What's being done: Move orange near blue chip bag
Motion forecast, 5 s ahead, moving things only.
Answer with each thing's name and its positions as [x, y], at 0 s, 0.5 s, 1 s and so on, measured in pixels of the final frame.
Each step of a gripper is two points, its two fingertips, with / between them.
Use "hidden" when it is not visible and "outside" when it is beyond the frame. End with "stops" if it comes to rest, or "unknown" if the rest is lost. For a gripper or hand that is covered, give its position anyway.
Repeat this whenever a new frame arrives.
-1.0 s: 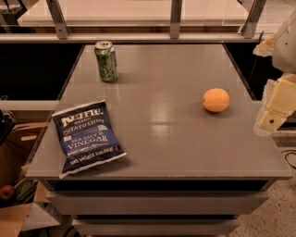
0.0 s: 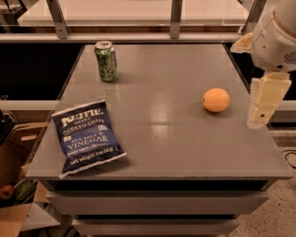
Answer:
orange: [216, 100] [216, 100] [216, 100] [216, 100] [216, 100] [212, 98] [210, 96] [206, 95] [198, 93] [192, 92] [177, 89]
robot gripper: [231, 50]/[254, 127] [220, 56]/[250, 121] [210, 61]/[246, 115] [208, 68]/[243, 117] [206, 76]/[237, 118] [208, 85]/[226, 109] [208, 87]/[222, 105] [204, 85]/[220, 103] [195, 83]/[212, 101] [188, 83]/[206, 100] [172, 81]/[191, 96]

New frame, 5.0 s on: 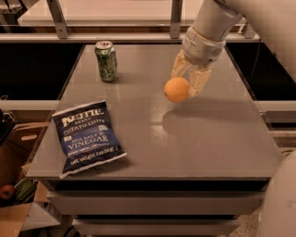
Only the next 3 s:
orange: [177, 89] [151, 94] [130, 102] [120, 111] [116, 116] [114, 117] [112, 117]
blue chip bag: [86, 138] [86, 138] [86, 138] [86, 138] [85, 139] [83, 140] [81, 141]
robot gripper: [172, 81]/[191, 96] [146, 85]/[167, 98] [124, 94]/[145, 107] [113, 103]/[135, 116] [108, 107]/[131, 121] [106, 108]/[129, 122] [105, 107]/[127, 122]

